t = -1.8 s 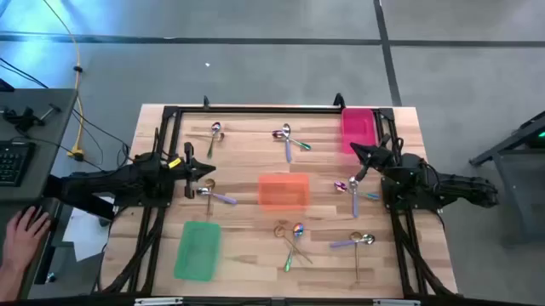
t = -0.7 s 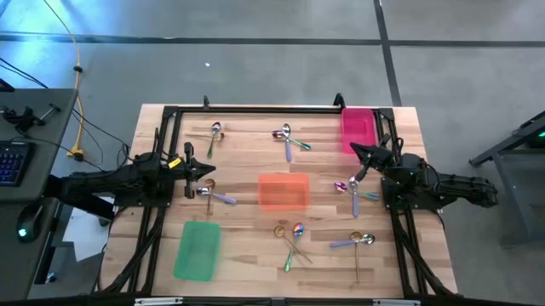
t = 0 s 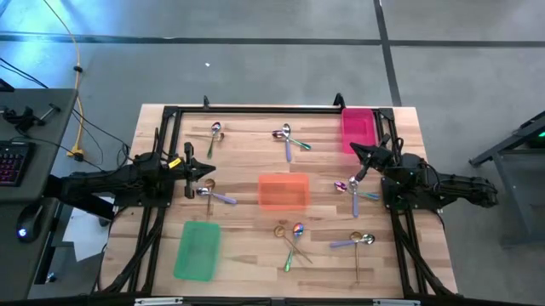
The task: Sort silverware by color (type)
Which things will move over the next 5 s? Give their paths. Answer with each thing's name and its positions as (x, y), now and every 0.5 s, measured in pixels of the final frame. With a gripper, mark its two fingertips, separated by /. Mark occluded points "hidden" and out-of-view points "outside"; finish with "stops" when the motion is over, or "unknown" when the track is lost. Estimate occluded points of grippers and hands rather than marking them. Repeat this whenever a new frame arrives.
robot's right gripper: (350, 144)/(350, 144) (350, 144)/(350, 144) (351, 142)/(351, 142) (355, 149)/(355, 149) (330, 143)/(330, 143) (334, 155)/(334, 155) (345, 176)/(348, 171) (345, 186)/(348, 181) (346, 191)/(349, 186) (348, 194)/(350, 188) (349, 191)/(350, 191)

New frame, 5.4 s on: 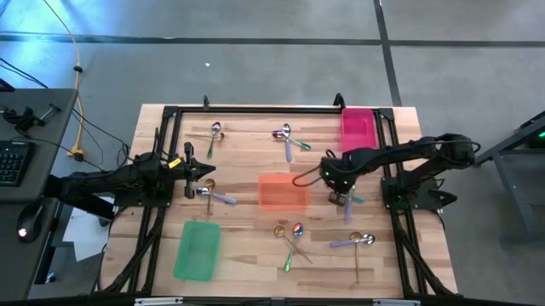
iridescent spoon: (344, 194) (338, 150) (336, 141) (336, 143) (336, 143) (336, 143) (336, 143) (335, 141) (330, 142) (323, 149) (323, 155)
robot's right gripper: (336, 190)/(336, 190) (336, 138)/(336, 138) (341, 119)/(341, 119) (323, 133)/(327, 131) (330, 123)/(330, 123) (333, 127)/(333, 127) (332, 129)/(332, 129) (332, 131)/(332, 131) (323, 136)/(323, 136) (318, 141)/(318, 141) (321, 141)/(323, 140)

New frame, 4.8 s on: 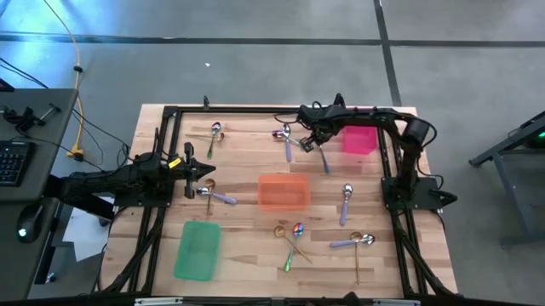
iridescent spoon: (323, 156) (323, 155) (323, 155) (323, 154) (323, 150) (352, 133) (359, 132) stops
robot's right gripper: (320, 139)/(320, 139) (318, 148)/(323, 145) (319, 150)/(322, 149) (320, 151)/(320, 151) (319, 144)/(319, 144) (354, 121)/(354, 121) (357, 127)/(357, 127) (354, 129)/(356, 128) (345, 119)/(346, 118) (316, 153)/(316, 153) (315, 169)/(315, 169)

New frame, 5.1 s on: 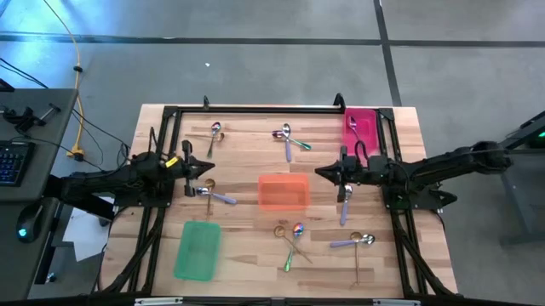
gold spoon: (206, 136) (206, 136) (206, 136) (206, 136) hidden hidden hidden (228, 159) (267, 184) (282, 191) (285, 193)
robot's left gripper: (215, 165)/(215, 165) (220, 165)/(220, 165) (229, 145)/(229, 146) (214, 136)/(215, 140) (210, 133)/(211, 139) (209, 136)/(210, 141) (204, 131)/(204, 132) (231, 157)/(231, 157) (278, 182)/(278, 183) (285, 184)/(285, 185) (288, 182)/(289, 184)
robot's right gripper: (315, 171)/(315, 171) (315, 164)/(315, 164) (317, 147)/(317, 147) stops

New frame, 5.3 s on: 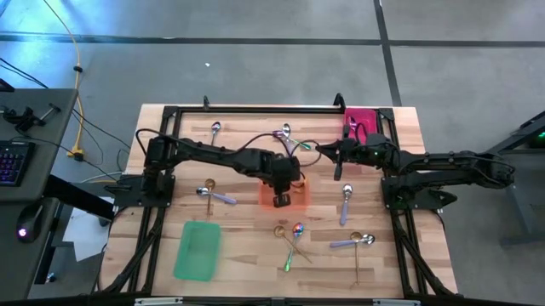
silver spoon with lavender handle: (216, 196) (216, 196) (216, 196) (216, 196) (216, 196) hidden hidden hidden (197, 249) stops
robot's left gripper: (289, 185)/(289, 186) (276, 200)/(276, 200) (232, 196)/(232, 197) (222, 193)/(221, 199) (218, 194)/(217, 200) (219, 195)/(219, 196) (222, 211)/(221, 212) (205, 244)/(203, 245) (199, 249)/(198, 250) stops
robot's right gripper: (315, 148)/(315, 148) (315, 149)/(315, 149) (315, 149)/(315, 149) (315, 150)/(315, 150) (315, 150)/(315, 150) (315, 150)/(315, 150) (315, 150)/(315, 150) (315, 151)/(315, 151) (314, 156)/(314, 156) (313, 161)/(313, 161) (313, 161)/(313, 161)

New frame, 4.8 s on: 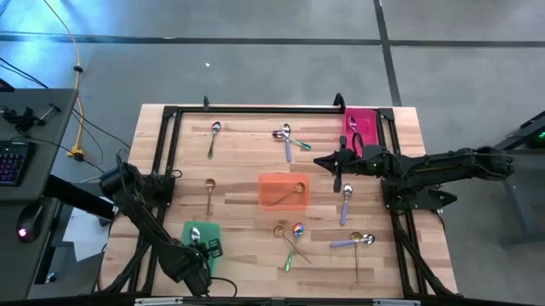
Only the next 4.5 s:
iridescent spoon: (291, 139) (291, 139) (291, 139) (291, 139) (291, 139) (291, 139) (291, 139) (292, 139) (307, 128) (333, 115)
robot's left gripper: (201, 252)/(199, 253) (203, 243)/(198, 245) (229, 244)/(228, 245) (248, 218)/(248, 218) (249, 183)/(249, 183) (248, 154)/(248, 154) (245, 143)/(245, 143) stops
robot's right gripper: (313, 161)/(313, 161) (313, 161)/(313, 161) (313, 161)/(313, 161) (314, 156)/(314, 156) (319, 141)/(321, 139) (307, 135)/(311, 129) (293, 140)/(296, 134) (298, 144)/(300, 142) (302, 138)/(302, 138) (336, 123)/(336, 123)

